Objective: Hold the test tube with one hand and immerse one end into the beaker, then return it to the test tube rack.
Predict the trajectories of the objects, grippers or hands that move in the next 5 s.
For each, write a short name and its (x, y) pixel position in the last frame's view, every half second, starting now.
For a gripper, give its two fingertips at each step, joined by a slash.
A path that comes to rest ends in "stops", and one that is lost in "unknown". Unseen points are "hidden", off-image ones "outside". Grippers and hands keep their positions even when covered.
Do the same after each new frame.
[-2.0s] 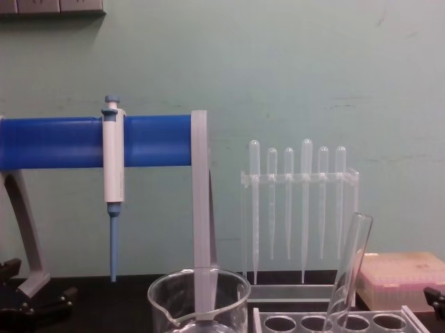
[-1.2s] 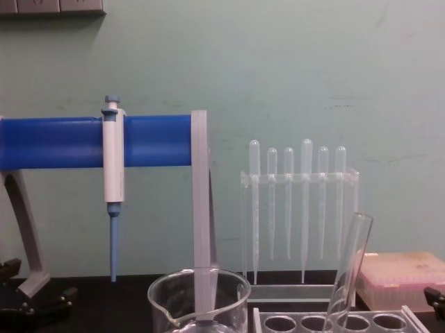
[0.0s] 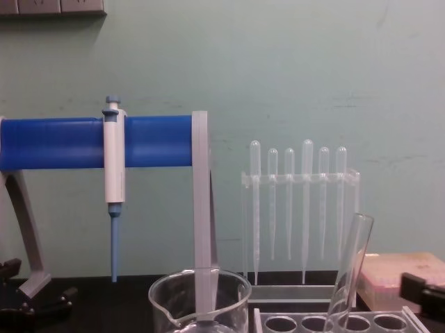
glass test tube: (341, 300) (341, 300) (341, 300) (343, 300) (336, 279) (327, 247) (328, 225) (329, 221) stops
robot's right gripper: (403, 288)/outside (334, 264)/(382, 257) (313, 254)/(353, 253) (319, 252)/(338, 251) (323, 225)/(335, 224) (297, 192)/(308, 188) (301, 168)/(312, 165) stops

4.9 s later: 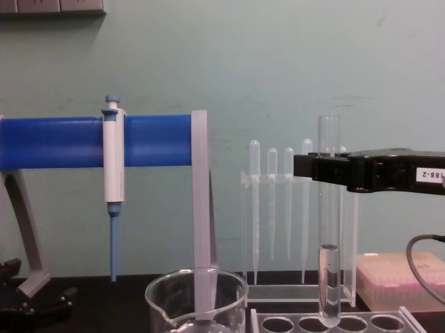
glass test tube: (329, 221) (329, 221) (329, 221) (329, 221) (329, 221) (329, 221) (329, 220) (297, 202) (219, 159) (191, 235) (191, 287)
robot's right gripper: (301, 168)/(312, 165) (301, 168)/(312, 165) (301, 168)/(312, 165) (301, 168)/(312, 165) (301, 168)/(312, 165) (301, 168)/(312, 165) (301, 168)/(312, 165) (281, 128)/(292, 126) (187, 110)/(200, 108) (163, 187)/(176, 183) (163, 242)/(175, 236)

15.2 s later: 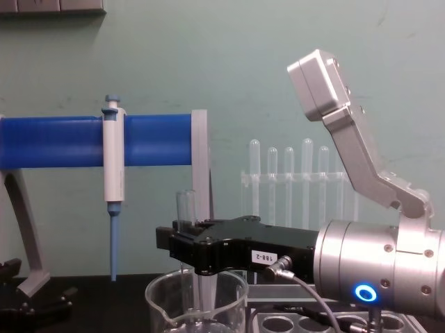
glass test tube: (192, 282) (192, 282) (192, 282) (192, 282) (193, 278) (194, 270) (195, 263) (241, 252) (287, 241) (324, 236) (321, 260)
robot's right gripper: (164, 238)/(176, 232) (164, 238)/(176, 232) (164, 238)/(176, 232) (164, 238)/(176, 232) (164, 238)/(176, 232) (164, 238)/(176, 232) (166, 214)/(178, 209) (198, 82)/(211, 78) (290, 125)/(303, 121) (291, 185)/(304, 179) (292, 199)/(305, 192)

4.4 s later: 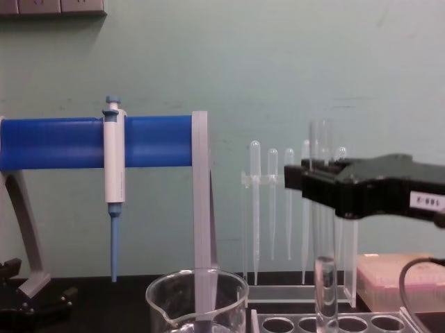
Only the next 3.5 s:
glass test tube: (324, 232) (322, 255) (320, 278) (312, 296) (302, 301) stops
robot's right gripper: (293, 178)/(305, 172) (291, 196)/(303, 190) (293, 225)/(305, 218) (285, 258)/(298, 248) (293, 279)/(331, 250) outside outside outside

